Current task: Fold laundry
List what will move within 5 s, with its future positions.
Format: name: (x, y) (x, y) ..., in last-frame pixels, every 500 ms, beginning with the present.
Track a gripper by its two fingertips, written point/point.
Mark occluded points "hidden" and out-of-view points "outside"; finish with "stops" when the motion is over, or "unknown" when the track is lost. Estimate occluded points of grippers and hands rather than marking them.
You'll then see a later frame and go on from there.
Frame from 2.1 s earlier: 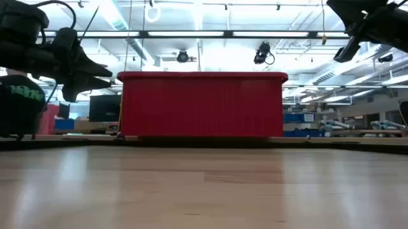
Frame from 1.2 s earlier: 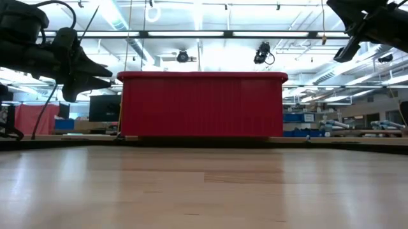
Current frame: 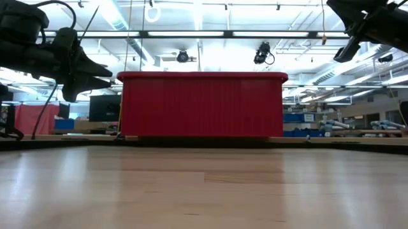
robot's left gripper: (111, 85)/(112, 75) (113, 78)/(113, 66) (113, 77)/(115, 65) (114, 69)/(115, 58) (114, 42)/(110, 31) (102, 6)/outside (129, 27)/(129, 16) (136, 43)/(136, 32) (136, 56)/(139, 50) (136, 50)/(140, 45) (135, 55)/(138, 49)
robot's right gripper: (325, 1)/(323, 4) (325, 2)/(323, 4) (320, 10)/(319, 12) (318, 16)/(317, 18) (320, 18)/(320, 19) (288, 4)/(288, 4) (222, 29)/(223, 29) (193, 45)/(194, 46) (183, 64)/(185, 65) (180, 92)/(189, 95) (191, 123)/(199, 123)

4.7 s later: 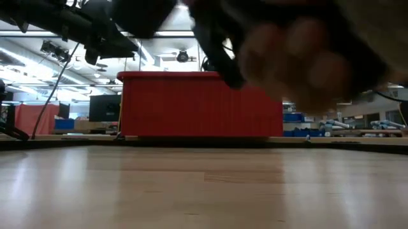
white button-up shirt: hidden hidden (193, 80) (193, 51) (249, 86) (271, 130) (233, 156) (233, 156) (235, 158) (243, 159) (252, 159)
robot's left gripper: (135, 55)/(138, 50) (135, 54)/(138, 47) (134, 50)/(137, 44) (135, 42)/(137, 36) (136, 32)/(138, 28) (147, 38)/(146, 28) (151, 79)/(145, 67) (147, 130)/(144, 130) (130, 153)/(127, 156) (127, 85)/(115, 74) (124, 154)/(115, 158)
robot's right gripper: (184, 110)/(194, 112) (194, 122)/(195, 122) (194, 56)/(194, 56) outside outside outside (292, 64)/(291, 66) (260, 77)/(261, 74) (357, 142)/(356, 142) (321, 40)/(320, 43) (227, 125)/(231, 129)

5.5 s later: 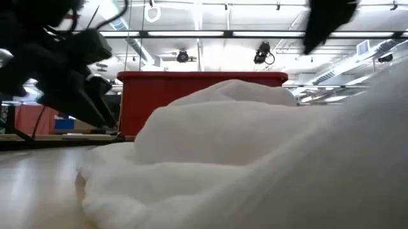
white button-up shirt: (260, 160) (272, 157) (249, 166) (242, 168) (237, 166) (209, 154) (185, 147) (178, 154) (175, 153) (158, 138) (143, 96)
robot's left gripper: (113, 126)/(102, 126) (117, 143)/(107, 146) (105, 142)/(97, 146) (132, 90)/(119, 79) (164, 112)/(147, 109) (126, 120)/(124, 120) (116, 63)/(115, 63) (109, 60)/(64, 46) (69, 129)/outside (35, 75)/(34, 75) outside
robot's right gripper: (312, 48)/(313, 55) (310, 147)/(307, 141) outside (363, 90)/(358, 91) (346, 53)/(339, 69) (364, 42)/(351, 60) (349, 51)/(340, 66) (333, 85)/(331, 92) (334, 89)/(332, 95) (324, 81)/(321, 87) (307, 67)/(303, 67)

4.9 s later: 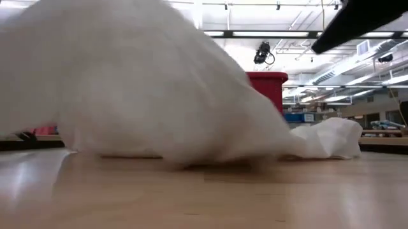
white button-up shirt: (139, 90) (158, 121) (170, 139) (170, 139) (168, 138) (164, 131) (162, 115) (159, 100) (165, 90) (184, 88) (177, 88)
robot's left gripper: outside (111, 2)/(109, 0) (116, 28)/(87, 12) (170, 81)/(134, 76) (152, 139)/(114, 135) (83, 77)/(82, 76) outside outside outside outside outside
robot's right gripper: (316, 54)/(312, 57) (266, 107)/(266, 107) (282, 84)/(278, 84) (321, 109)/(316, 105) (329, 91)/(322, 92) (326, 73)/(317, 77) (270, 10)/(266, 18) (212, 36)/(221, 35) (192, 40)/(210, 32) (184, 45)/(204, 40) (186, 62)/(205, 58)

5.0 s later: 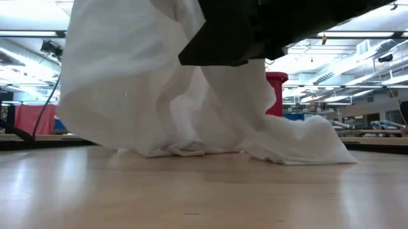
white button-up shirt: (177, 88) (200, 87) (200, 85) (173, 74) (183, 75) (192, 76) (198, 76) (176, 82) (105, 108) (149, 87) (194, 66)
robot's right gripper: (186, 62)/(205, 58) (205, 55)/(222, 45) (218, 48)/(220, 48) outside outside outside outside outside outside outside outside

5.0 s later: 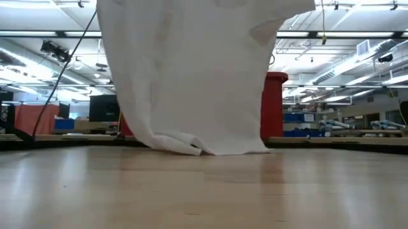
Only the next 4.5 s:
white button-up shirt: (194, 66) (197, 82) (201, 98) (204, 114) (203, 118) (203, 121) (202, 133) (199, 142) stops
robot's left gripper: outside outside outside outside outside (123, 61)/(123, 62) (111, 91)/(110, 92) (116, 83)/(109, 91) (86, 81)/(65, 76) (41, 111)/(12, 114)
robot's right gripper: outside outside outside outside (314, 33)/(315, 33) (285, 70)/(285, 69) (252, 93)/(253, 91) (271, 90)/(272, 81) (264, 95)/(265, 93) (258, 126)/(261, 121)

